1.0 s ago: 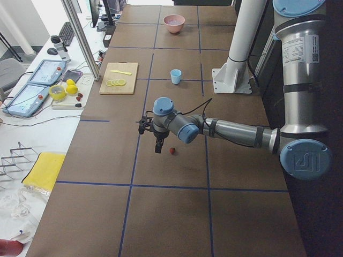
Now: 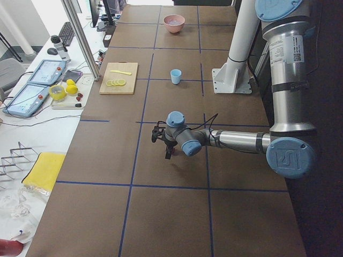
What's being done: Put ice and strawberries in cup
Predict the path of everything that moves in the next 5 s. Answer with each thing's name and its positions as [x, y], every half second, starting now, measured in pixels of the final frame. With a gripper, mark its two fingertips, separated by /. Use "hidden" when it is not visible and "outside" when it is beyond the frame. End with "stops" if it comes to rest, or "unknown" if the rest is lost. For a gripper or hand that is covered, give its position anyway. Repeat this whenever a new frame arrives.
robot gripper: [168, 158]/[169, 154] [169, 160]/[170, 155] [170, 153]/[171, 150] [171, 142]/[172, 139] [173, 131]/[173, 129] [174, 114]/[174, 112] [174, 91]/[175, 89] [175, 68]/[176, 66] stops

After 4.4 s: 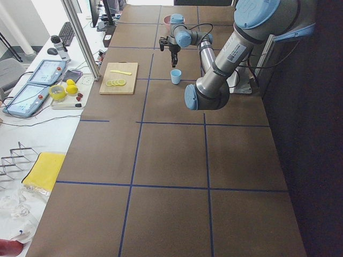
robot gripper: [174, 67]/[174, 65] [174, 68]/[175, 66] [175, 69]/[175, 67] [175, 71]/[175, 69] [171, 82]/[171, 79] [159, 109]/[160, 107] [147, 137]/[148, 134] [145, 159]/[147, 155] [151, 175]/[153, 171] [158, 191]/[160, 186] [159, 191]/[160, 187]

